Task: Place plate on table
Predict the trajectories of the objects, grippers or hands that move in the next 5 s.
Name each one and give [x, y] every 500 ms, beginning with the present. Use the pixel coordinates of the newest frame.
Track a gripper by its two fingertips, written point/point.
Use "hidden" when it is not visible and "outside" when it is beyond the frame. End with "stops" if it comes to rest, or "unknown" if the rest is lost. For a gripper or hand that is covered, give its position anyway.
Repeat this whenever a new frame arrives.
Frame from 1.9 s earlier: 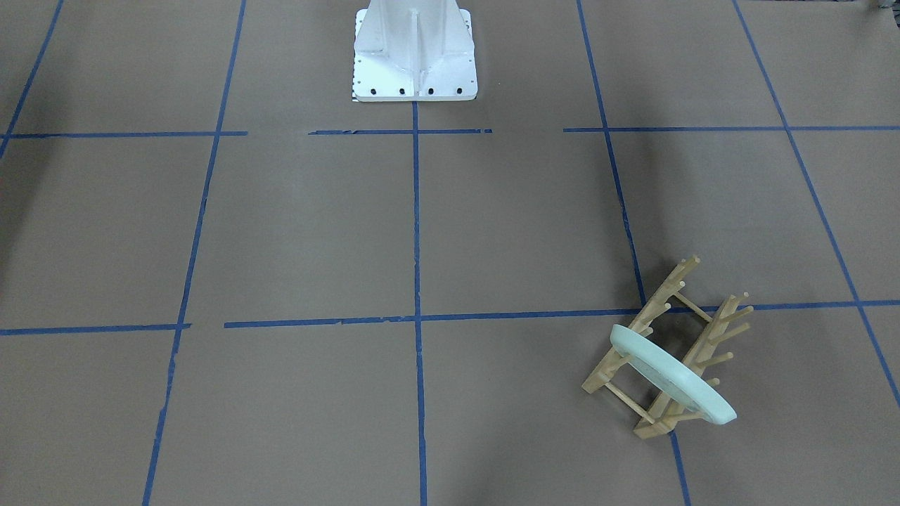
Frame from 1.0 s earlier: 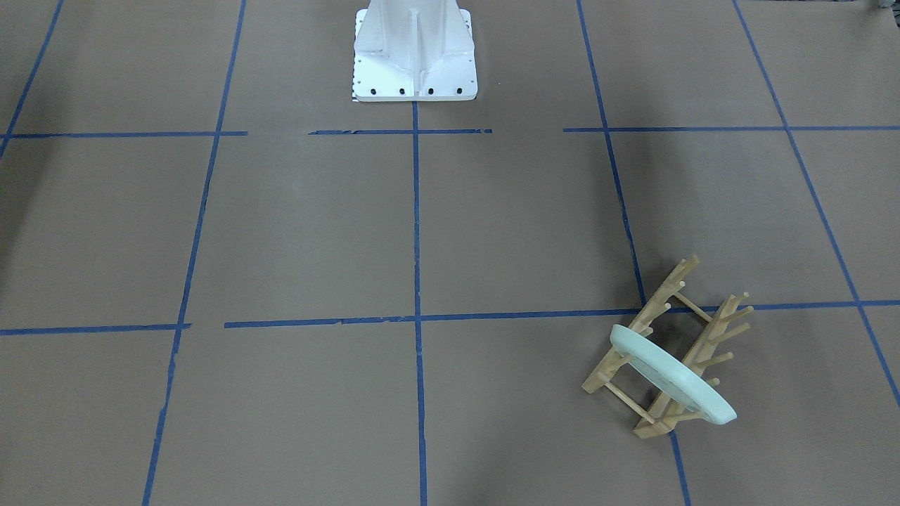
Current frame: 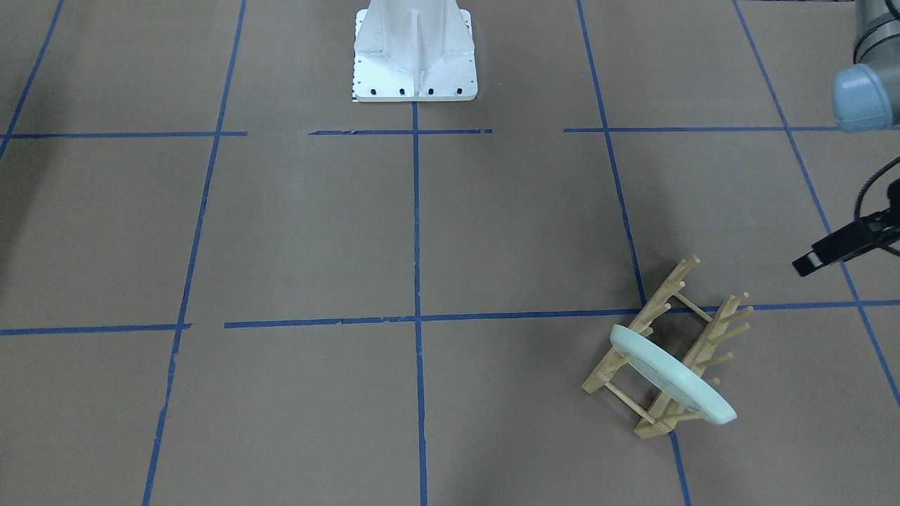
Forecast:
pale green plate: [672, 374] [672, 374] [672, 374] [672, 374] [672, 374] [672, 374] [672, 374] [670, 373] [662, 372] [646, 372] [621, 349]
wooden dish rack: [669, 351] [669, 351] [669, 351] [669, 351] [669, 351] [669, 351] [669, 351] [669, 352] [665, 356] [658, 363] [651, 368]
robot's left gripper: [843, 255]/[803, 267] [768, 299]/[726, 320] [744, 327]/[705, 352] [738, 363]/[718, 396] [712, 374]/[705, 406] [698, 371]/[692, 402] [685, 370]/[678, 395] [676, 383]/[675, 385] [667, 378]/[667, 379] [650, 377]/[650, 378] [624, 360]/[624, 361]

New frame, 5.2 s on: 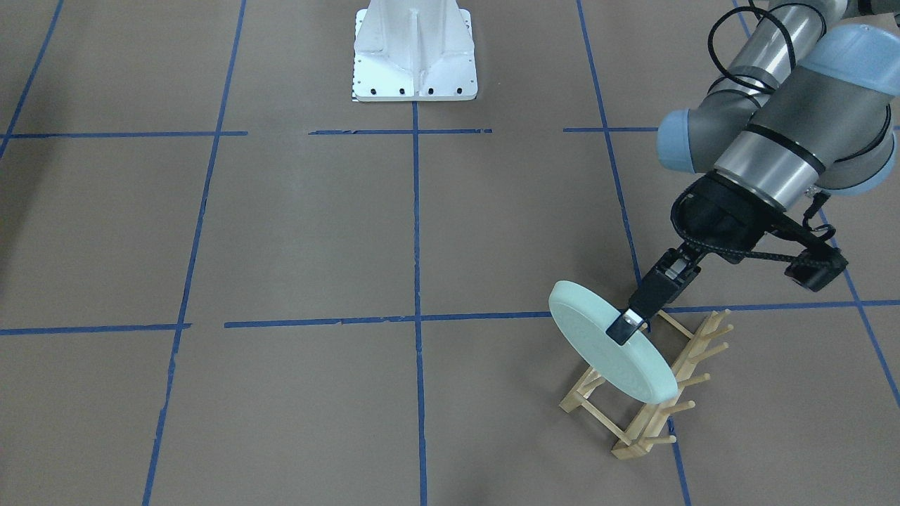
pale green plate: [613, 342] [575, 272] [540, 210] [536, 211] [524, 200] [520, 204] stops
robot's left gripper: [614, 340]/[613, 340] [575, 263]/[574, 264] [519, 222]/[518, 223] [501, 221]/[499, 223] [484, 218]/[482, 219] [482, 219]/[471, 224] [550, 241]/[497, 259] [758, 275]/[694, 280] outside outside outside

